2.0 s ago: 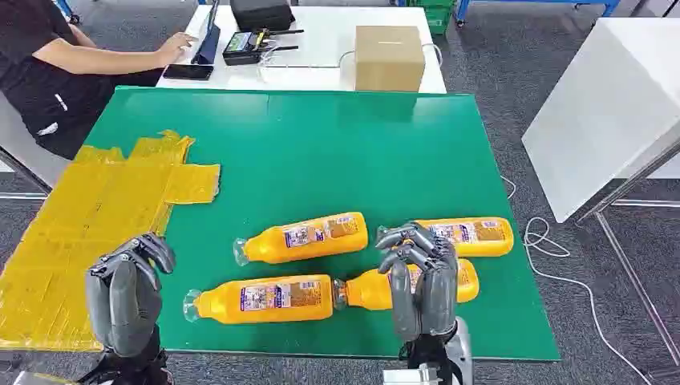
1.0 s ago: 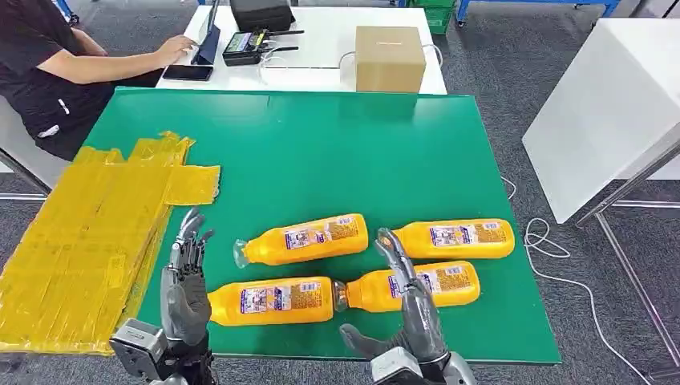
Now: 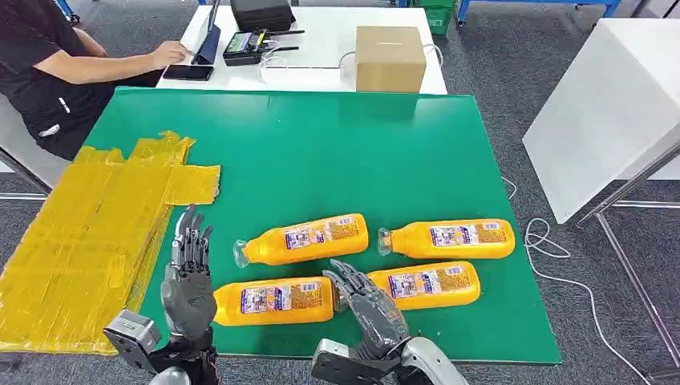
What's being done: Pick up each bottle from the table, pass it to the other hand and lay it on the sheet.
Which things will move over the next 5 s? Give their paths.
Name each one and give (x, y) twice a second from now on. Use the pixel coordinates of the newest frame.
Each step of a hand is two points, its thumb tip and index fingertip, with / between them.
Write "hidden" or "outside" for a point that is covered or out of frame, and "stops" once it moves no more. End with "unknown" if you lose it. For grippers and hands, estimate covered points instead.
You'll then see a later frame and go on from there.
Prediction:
orange juice bottle: (264, 300) (264, 300) (264, 300) (264, 300) (264, 300) (264, 300) (257, 297) (257, 285) (260, 274) (263, 262) (266, 251)
left robot hand: (167, 283)/(192, 206) (165, 281)/(192, 204) (157, 276)/(184, 198) (154, 271)/(184, 193) (153, 268)/(182, 192) (155, 262)/(185, 189) (176, 237)/(206, 174) (168, 240)/(188, 180) (186, 256)/(194, 201) (203, 272)/(201, 222) (221, 287)/(207, 242)
right robot hand: (327, 342)/(323, 272) (323, 335)/(321, 267) (311, 323)/(314, 260) (293, 315)/(300, 257) (279, 321)/(280, 267) (276, 322)/(283, 271) (283, 313)/(290, 272) (289, 304)/(296, 265) (293, 306)/(305, 256) (297, 307)/(313, 246) (301, 308)/(321, 237)
human hand on the left: (180, 47)/(192, 53) (177, 48)/(189, 52) (177, 47)/(189, 50) (179, 48)/(193, 53) (176, 51)/(189, 53) (172, 53)/(185, 53) (170, 72)/(184, 72) (170, 71)/(183, 70) (170, 67)/(183, 66) (170, 63)/(183, 62) (170, 58)/(183, 58)
human hand on the right: outside outside (100, 56)/(109, 60) (99, 56)/(108, 59) (100, 55)/(110, 56) (102, 57)/(114, 56) (102, 74)/(113, 78) (102, 72)/(113, 74) (101, 69)/(112, 71) (100, 66)/(110, 67) (99, 63)/(109, 64)

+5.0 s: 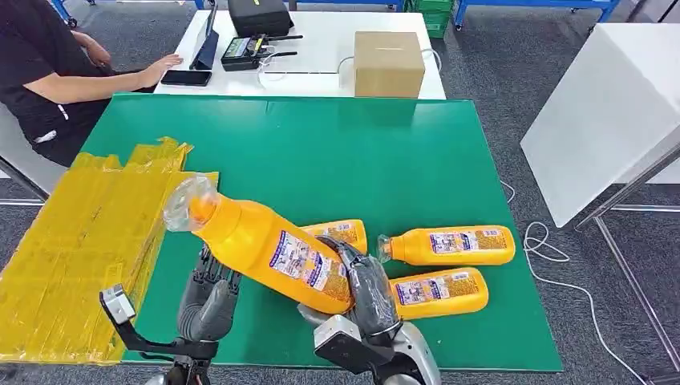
orange juice bottle: (266, 251) (258, 261) (250, 271) (244, 280) (239, 287) (231, 282) (187, 249) (129, 208) (137, 220) (145, 233) (141, 238)
left robot hand: (221, 287)/(207, 242) (231, 289)/(218, 236) (241, 291)/(229, 229) (250, 295)/(236, 233) (260, 302)/(238, 252) (257, 296)/(232, 251) (221, 261)/(195, 218) (156, 233)/(145, 178) (160, 239)/(155, 193) (165, 246)/(166, 208) (169, 238)/(168, 196)
right robot hand: (301, 308)/(321, 237) (296, 312)/(309, 249) (292, 315)/(298, 261) (287, 318)/(288, 269) (282, 322)/(282, 272) (282, 324)/(284, 268) (294, 322)/(304, 242) (319, 287)/(334, 210) (328, 278)/(336, 207) (336, 269)/(338, 205) (333, 261)/(340, 202)

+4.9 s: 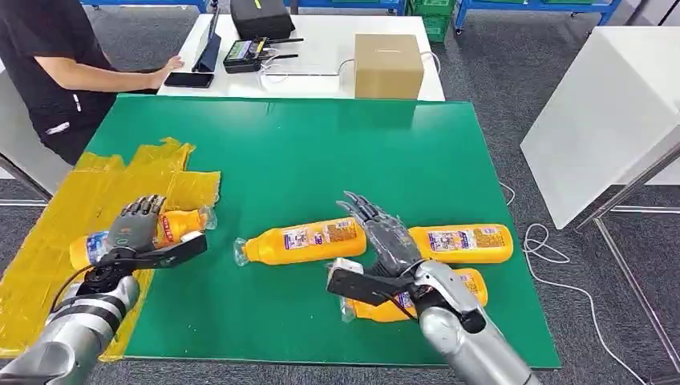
orange juice bottle: (140, 238) (146, 236) (148, 236) (149, 236) (145, 197) (158, 122) (173, 72) stops
orange juice bottle: (304, 242) (304, 242) (304, 242) (304, 242) (304, 242) (306, 244) (310, 242) (309, 227) (294, 172) (271, 158) (236, 174)
left robot hand: (166, 239)/(164, 197) (180, 233)/(186, 191) (195, 202)/(193, 167) (166, 185)/(177, 138) (157, 181)/(175, 125) (165, 184)/(186, 121) (170, 187)/(194, 119) (164, 186)/(192, 125) (148, 195)/(184, 156) (196, 225)/(203, 165) (225, 237)/(208, 169)
right robot hand: (331, 265)/(338, 202) (337, 244)/(348, 199) (329, 244)/(344, 203) (316, 246)/(331, 204) (313, 251)/(324, 214) (319, 256)/(330, 220) (326, 258)/(338, 222) (327, 247)/(340, 211) (322, 204)/(339, 161) (313, 201)/(323, 145) (284, 217)/(290, 157)
human hand on the left: (172, 61)/(184, 62) (170, 58)/(182, 59) (124, 63)/(132, 71) (106, 183)/(97, 205) (113, 170)/(103, 204) (145, 121)/(147, 145) (160, 86)/(167, 100) (106, 74)/(105, 85) (91, 134)/(94, 144) stops
human hand on the right: (103, 67)/(113, 70) (103, 68)/(114, 70) (104, 60)/(115, 62) (108, 67)/(112, 79) (100, 75)/(109, 87) (105, 75)/(115, 88) (111, 75)/(121, 89) (112, 75)/(122, 90) (105, 70)/(115, 86) stops

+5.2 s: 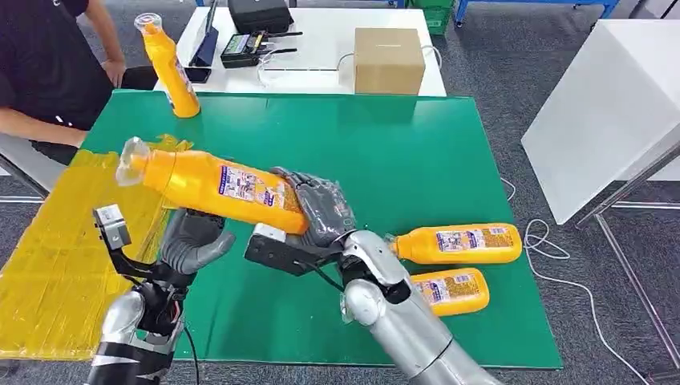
orange juice bottle: (219, 188) (183, 212) (179, 217) (180, 220) (186, 217) (141, 216) (127, 253) (138, 264) (140, 256) (146, 249) (152, 244)
left robot hand: (232, 236)/(206, 170) (218, 232)/(204, 154) (216, 235)/(196, 171) (217, 237)/(191, 190) (226, 235)/(200, 188) (180, 222)/(124, 182) (147, 271)/(142, 227) (155, 279)/(155, 239) (159, 271)/(158, 218) (171, 262)/(168, 208) (182, 251)/(181, 198)
right robot hand: (268, 228)/(273, 169) (236, 252)/(236, 189) (234, 256)/(232, 194) (235, 264)/(233, 199) (241, 282)/(242, 208) (279, 289)/(286, 208) (348, 291)/(352, 207) (407, 314)/(413, 230) (442, 323)/(435, 249) (447, 325)/(439, 259) (439, 322)/(438, 264)
human hand on the left: (91, 134)/(94, 144) (91, 134)/(94, 144) (91, 134)/(94, 144) (91, 134)/(94, 144) (91, 134)/(94, 144) (91, 134)/(94, 144) (91, 134)/(94, 144) (92, 135)/(95, 145) (94, 136)/(96, 146) (94, 122)/(98, 131) (97, 113)/(102, 123)

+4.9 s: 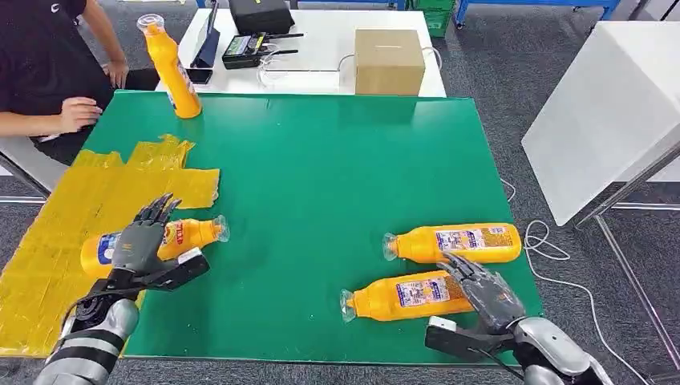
orange juice bottle: (152, 244) (153, 246) (143, 234) (138, 185) (137, 121) (138, 74) stops
orange juice bottle: (419, 297) (417, 297) (414, 296) (399, 283) (377, 263) (351, 240) (312, 213) (273, 212) (232, 235) (217, 238) (162, 241)
left robot hand: (181, 253)/(180, 200) (192, 240)/(192, 186) (195, 236)/(199, 179) (203, 250)/(207, 183) (215, 270)/(216, 190) (228, 285)/(227, 195) (242, 282)/(234, 192) (243, 269)/(222, 187) (248, 261)/(231, 172) (241, 259)/(233, 183) (187, 262)/(162, 208)
right robot hand: (440, 322)/(439, 264) (433, 321)/(432, 269) (431, 320)/(430, 272) (420, 311)/(419, 260) (403, 300)/(403, 241) (382, 284)/(382, 219) (346, 261)/(347, 198) (309, 257)/(309, 199) (282, 276)/(274, 213) (268, 276)/(260, 214) (216, 275)/(218, 217)
human hand on the left: (95, 102)/(102, 111) (114, 183)/(101, 204) (123, 205)/(107, 232) (129, 173)/(122, 197) (137, 130)/(141, 149) (144, 99)/(156, 112) (147, 98)/(159, 110) (148, 97)/(159, 110) (148, 97)/(159, 110) (104, 53)/(121, 68) outside

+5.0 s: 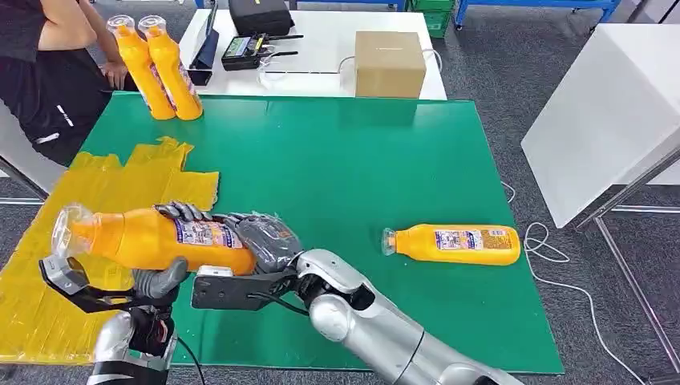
orange juice bottle: (159, 240) (202, 246) (169, 245) (114, 251) (110, 261) (116, 259) (111, 259) (106, 260) (102, 260) (102, 259) (107, 205)
left robot hand: (184, 262)/(159, 207) (225, 261)/(203, 212) (200, 260)/(177, 213) (146, 266)/(135, 222) (137, 276)/(133, 228) (143, 271)/(138, 213) (147, 265)/(140, 208) (150, 260)/(143, 203) (158, 251)/(149, 195) (183, 229)/(168, 175) (191, 224)/(176, 170)
right robot hand: (212, 273)/(216, 217) (266, 291)/(255, 220) (312, 295)/(320, 216) (390, 295)/(398, 216) (438, 295)/(437, 220) (468, 291)/(469, 218) (468, 291)/(472, 221) (469, 291)/(474, 225) (471, 287)/(478, 228) (475, 272)/(489, 229) (476, 264)/(491, 228)
human hand on the left: outside outside outside (94, 134)/(96, 144) (94, 135)/(96, 145) (94, 134)/(96, 144) (94, 130)/(96, 140) (94, 126)/(97, 137) (95, 138)/(97, 151) (99, 216)/(91, 239) (94, 186)/(89, 212)

